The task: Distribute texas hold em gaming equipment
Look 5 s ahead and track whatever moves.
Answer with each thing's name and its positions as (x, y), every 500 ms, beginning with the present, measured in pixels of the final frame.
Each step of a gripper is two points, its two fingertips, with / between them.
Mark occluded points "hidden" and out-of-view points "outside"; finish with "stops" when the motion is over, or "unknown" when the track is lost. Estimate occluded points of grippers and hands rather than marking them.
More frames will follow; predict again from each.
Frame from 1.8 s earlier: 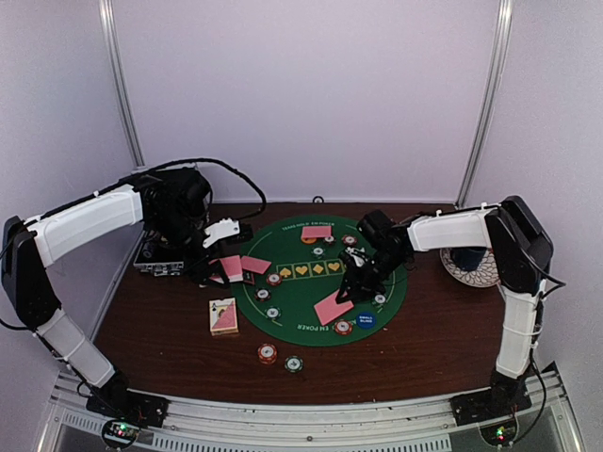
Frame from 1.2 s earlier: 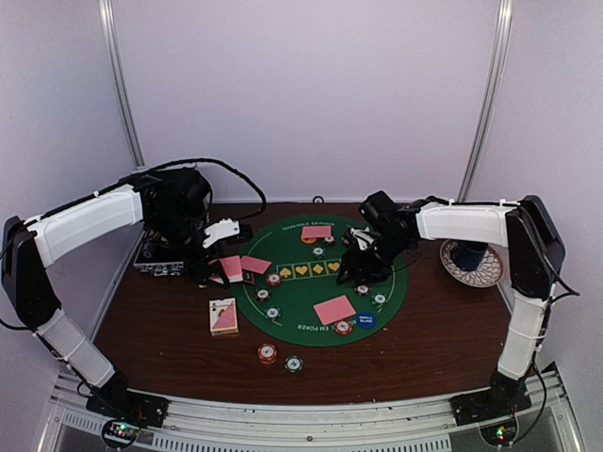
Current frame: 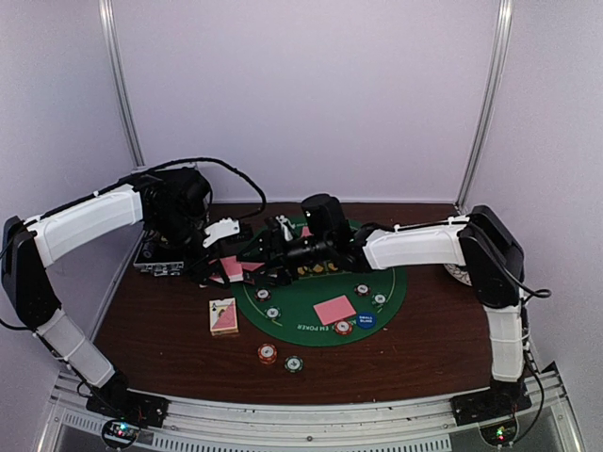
red-backed playing card: (226, 266) (226, 266) (229, 266) (235, 266) (236, 264) (236, 263) (240, 258) (249, 249) (257, 243) (251, 259) (254, 266)
robot's right gripper: (237, 259)/(251, 276) (221, 261)/(233, 279) (227, 268)/(236, 281) (241, 263)/(247, 271) (249, 258)/(250, 260) (245, 253)/(247, 259) (246, 261)/(246, 261) (280, 236)/(280, 236) (265, 246)/(265, 246) (255, 255)/(256, 256) (259, 257)/(269, 263)

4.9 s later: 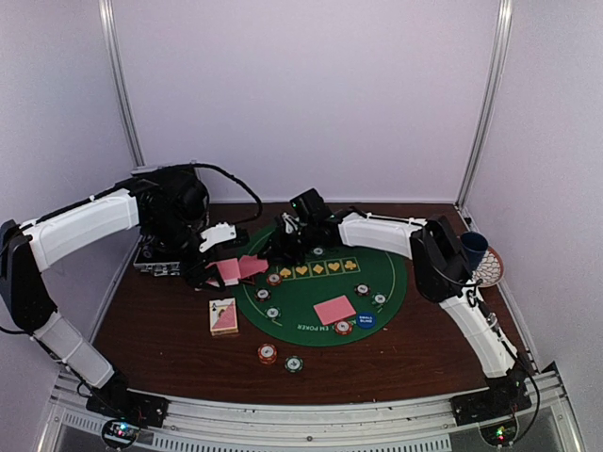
red-backed playing card: (223, 270) (223, 270) (223, 270) (224, 267) (224, 266) (225, 267) (230, 267) (235, 265) (256, 252) (293, 229) (318, 217)
robot's right gripper: (259, 257)/(267, 262) (262, 243)/(288, 254) (264, 246)/(286, 263) (241, 253)/(257, 271) (228, 258)/(242, 275) (220, 265)/(231, 281) (233, 263)/(240, 274) (238, 260)/(242, 267) (252, 259)/(252, 260) (306, 210)/(306, 210) (324, 219)/(325, 219)

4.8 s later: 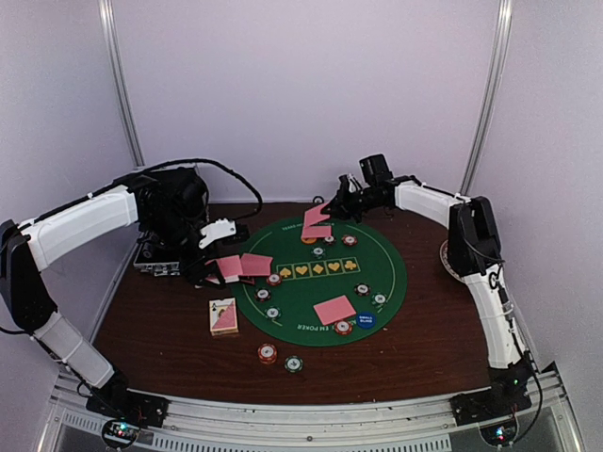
red-backed playing card: (318, 214) (318, 224) (317, 230) (317, 230) (317, 230) (317, 230) hidden hidden (317, 230) stops
red-backed playing card: (226, 266) (226, 266) (226, 266) (226, 266) (226, 266) (226, 266) (227, 265) (230, 266) (234, 266) (245, 262) (312, 267)
robot's right gripper: (322, 212)/(322, 213) (325, 218)/(327, 220) (327, 214)/(338, 220) (312, 212)/(330, 223) (263, 242)/(279, 259) (239, 261)/(254, 278) (224, 262)/(238, 280) (230, 265)/(238, 277) (244, 264)/(246, 268) (259, 258)/(259, 258) (323, 264)/(323, 264)

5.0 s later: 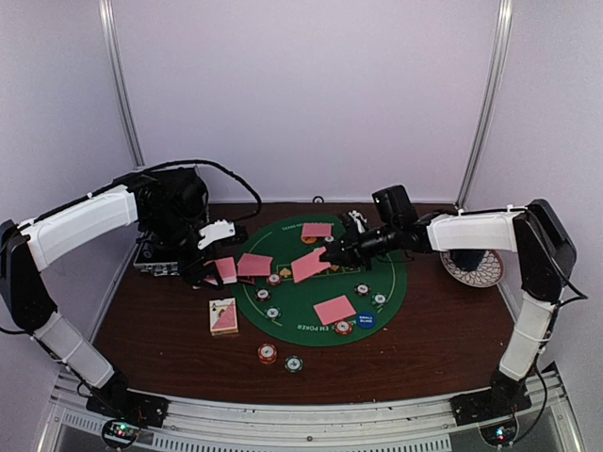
red-backed playing card: (310, 265) (332, 298) (333, 308) stops
red-backed face card: (221, 269) (221, 269) (221, 269) (221, 269) (222, 268) (222, 266) (225, 266) (231, 266) (235, 265) (250, 257) (278, 245)
robot's right gripper: (320, 260)/(320, 260) (340, 292)/(340, 293) (344, 298)/(361, 301) (292, 257)/(316, 266) (240, 258)/(258, 276) (224, 259)/(238, 277) (217, 264)/(228, 281) (235, 262)/(241, 274) (243, 258)/(245, 262) (258, 252)/(258, 252) (301, 227)/(301, 227)

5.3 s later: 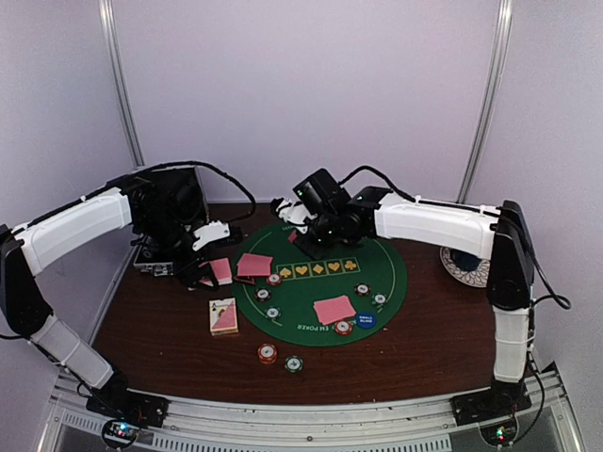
red-backed face card: (296, 237) (275, 250) (280, 273) hidden hidden (296, 274) stops
red-backed black six card: (216, 270) (216, 270) (216, 270) (216, 270) (215, 269) (215, 268) (216, 266) (217, 265) (217, 265) (223, 264) (227, 263)
robot's right gripper: (304, 238)/(304, 238) (297, 254)/(297, 254) (294, 277)/(295, 271) (292, 277)/(305, 243) (297, 219)/(332, 200) (261, 234)/(285, 247) (237, 253)/(256, 274) (220, 257)/(235, 280) (213, 263)/(226, 283) (224, 264)/(233, 278) (239, 259)/(243, 264)

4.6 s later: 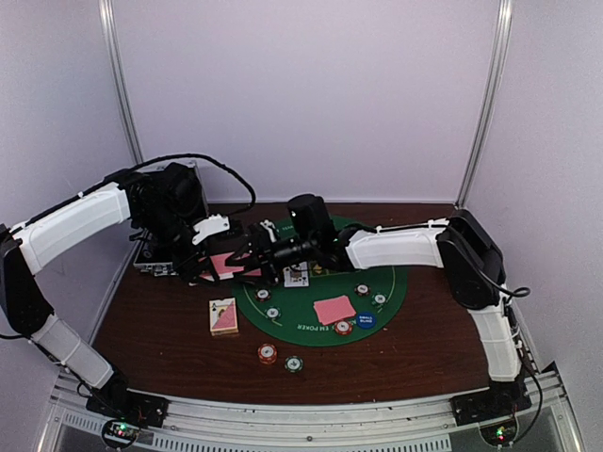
red-backed black six card: (225, 264) (227, 263) (227, 263) (227, 263) (238, 255) (296, 227) (287, 249) (304, 272) (311, 273) (318, 273) (318, 273)
robot's right gripper: (228, 263)/(236, 276) (245, 255)/(246, 257) (244, 249)/(255, 268) (230, 263)/(235, 272) (246, 256)/(246, 257) (310, 224)/(310, 224) (312, 252)/(312, 252) (315, 275)/(319, 255) (308, 263)/(326, 230) (270, 237)/(304, 234) (239, 251)/(265, 270)

